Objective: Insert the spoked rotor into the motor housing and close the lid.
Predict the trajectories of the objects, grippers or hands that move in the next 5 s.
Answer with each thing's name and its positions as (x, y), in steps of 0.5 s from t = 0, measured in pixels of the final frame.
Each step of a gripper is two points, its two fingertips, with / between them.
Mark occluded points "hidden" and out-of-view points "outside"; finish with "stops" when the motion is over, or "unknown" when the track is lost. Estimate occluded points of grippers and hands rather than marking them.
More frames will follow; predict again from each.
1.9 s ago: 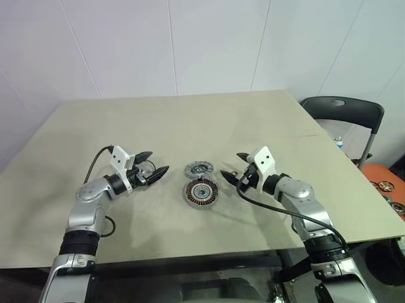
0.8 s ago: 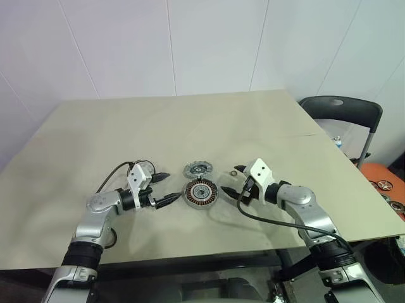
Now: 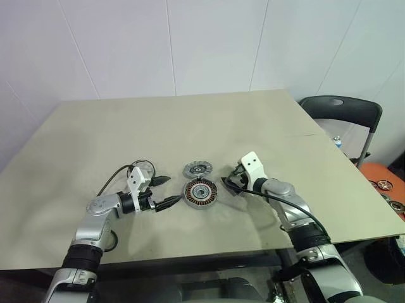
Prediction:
small metal bearing: (234, 173) (234, 173) (233, 173) (225, 168) (204, 169) (202, 184) (201, 191) stops
right gripper: (233, 169)/(221, 177) (230, 169)/(218, 176) (232, 171)/(226, 175) (225, 166)/(223, 169) (205, 165)/(202, 170) (202, 181)/(199, 186) (200, 187)/(198, 192) stops

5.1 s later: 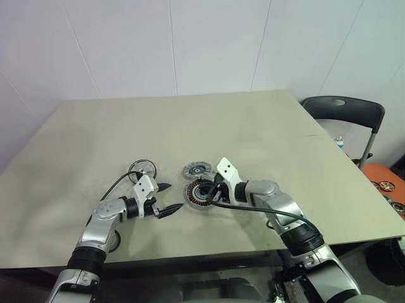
spoked rotor: (142, 172) (142, 172) (142, 172) (142, 172) (141, 172) (138, 173) (143, 171) (144, 170) (145, 169) (171, 161) (195, 165)
left gripper: (171, 185)/(184, 204) (171, 185)/(183, 204) (171, 185)/(183, 204) (169, 184)/(181, 200) (163, 182)/(174, 188) (150, 174)/(156, 170) (137, 163)/(140, 152) (137, 164)/(139, 157) (137, 166)/(139, 162) (160, 159)/(162, 155) (184, 162)/(186, 158)
right gripper: (201, 186)/(199, 190) (205, 187)/(203, 191) (199, 187)/(197, 192) (202, 180)/(201, 184) (205, 168)/(203, 171) (206, 167)/(204, 170) (206, 170)/(205, 173) (207, 170)/(205, 173) (207, 170)/(206, 174) (214, 173)/(212, 176) (217, 177)/(216, 180)

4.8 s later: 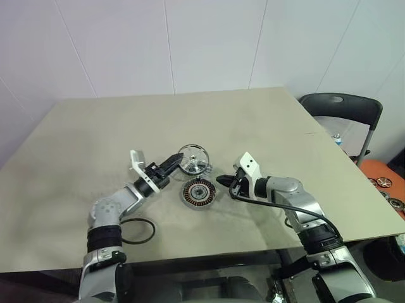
spoked rotor: (193, 160) (198, 174) (202, 184) (201, 186) (200, 188) (200, 192) (200, 194) (199, 194) (199, 194) (198, 194) (200, 192)
round grey motor lid: (198, 170) (198, 170) (198, 170) (198, 170) (198, 170) (201, 170) (202, 170) (202, 171) (202, 172) (202, 172) (211, 174)
left gripper: (182, 157)/(184, 153) (187, 170)/(189, 167) (191, 180)/(193, 176) (190, 182)/(192, 179) (189, 183)/(191, 177) (179, 185)/(183, 181) (174, 181)/(181, 180) (174, 173)/(182, 177) (170, 172)/(179, 179) (165, 175)/(174, 186) (164, 174)/(173, 186)
right gripper: (217, 177)/(216, 180) (217, 177)/(216, 180) (218, 177)/(216, 180) (218, 177)/(217, 180) (219, 177)/(218, 180) (220, 178)/(218, 180) (212, 179)/(211, 182) (202, 180)/(200, 183) (203, 182)/(202, 193) (212, 184)/(211, 209) (214, 185)/(212, 207)

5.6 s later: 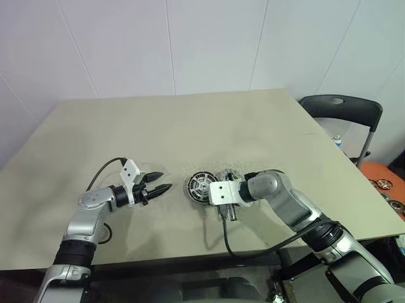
spoked rotor: (204, 186) (196, 193) stops
motor housing with copper coils: (203, 188) (195, 195) stops
round grey motor lid: (229, 180) hidden (225, 189) (223, 188) (222, 185) (218, 176) (211, 172) (199, 179) (195, 182) stops
left gripper: (164, 174)/(172, 184) (165, 174)/(173, 185) (165, 174)/(173, 185) (167, 176)/(175, 187) (167, 176)/(175, 187) (167, 175)/(175, 186) (166, 175)/(175, 185) (165, 175)/(173, 185) (161, 173)/(169, 184) (155, 170)/(163, 181) (154, 169)/(163, 180)
right gripper: (214, 184)/(211, 205) (208, 186)/(205, 211) (199, 174)/(195, 192) (211, 201)/(208, 204) (223, 196)/(220, 192) (221, 182)/(219, 178) (211, 167)/(208, 172) (210, 159)/(203, 166) (202, 163)/(192, 173) (195, 172)/(183, 183) (192, 174)/(180, 186)

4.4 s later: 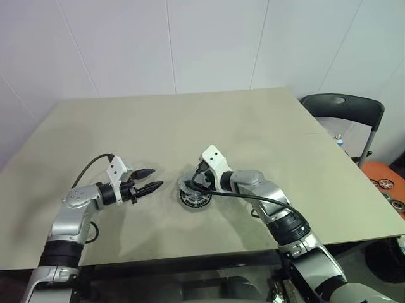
motor housing with copper coils: (195, 196) (195, 196) (192, 197) (194, 199) (195, 199) (196, 200) (197, 200) (197, 200) (197, 200) (197, 202) (198, 203)
round grey motor lid: (194, 182) (194, 184) (189, 183) (195, 192) (196, 195) (197, 198) (197, 198) (197, 198) (197, 198) (197, 200) (199, 201)
left gripper: (156, 170)/(163, 182) (154, 169)/(163, 180) (154, 169)/(162, 180) (154, 169)/(163, 180) (155, 170)/(163, 180) (157, 172)/(165, 183) (169, 177)/(176, 189) (182, 179)/(188, 192) (193, 179)/(197, 191) (196, 190)/(197, 194) (194, 194)/(195, 197)
right gripper: (195, 172)/(184, 182) (193, 174)/(181, 187) (189, 171)/(177, 185) (193, 178)/(183, 196) (194, 180)/(186, 199) (194, 183)/(187, 202) (194, 184)/(187, 203) (195, 184)/(188, 204) stops

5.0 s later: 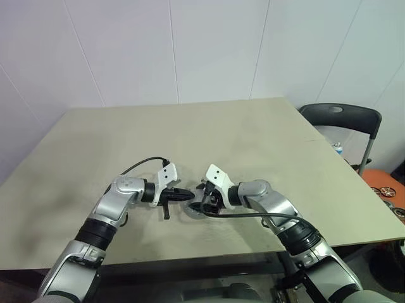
motor housing with copper coils: (198, 203) (197, 203) (197, 203) (195, 203) (197, 203) (202, 203) (206, 203) (207, 203) (204, 202) stops
round grey motor lid: (199, 201) (198, 201) (198, 201) (196, 201) (198, 201) (203, 200) (206, 201) (207, 200) (204, 199) stops
left gripper: (194, 194)/(195, 197) (194, 193)/(195, 196) (194, 192)/(195, 195) (194, 192)/(195, 194) (193, 192)/(194, 194) (189, 191)/(190, 194) (187, 195)/(189, 197) (190, 180)/(191, 181) (203, 185)/(204, 187) (205, 194)/(206, 196) (203, 193)/(205, 196)
right gripper: (196, 187)/(189, 206) (195, 187)/(187, 206) (194, 187)/(186, 205) (192, 187)/(184, 205) (195, 185)/(186, 204) (206, 182)/(195, 197) (210, 179)/(198, 192) (216, 163)/(202, 174) (229, 157)/(215, 165) (232, 164)/(217, 170) (228, 190)/(223, 189)

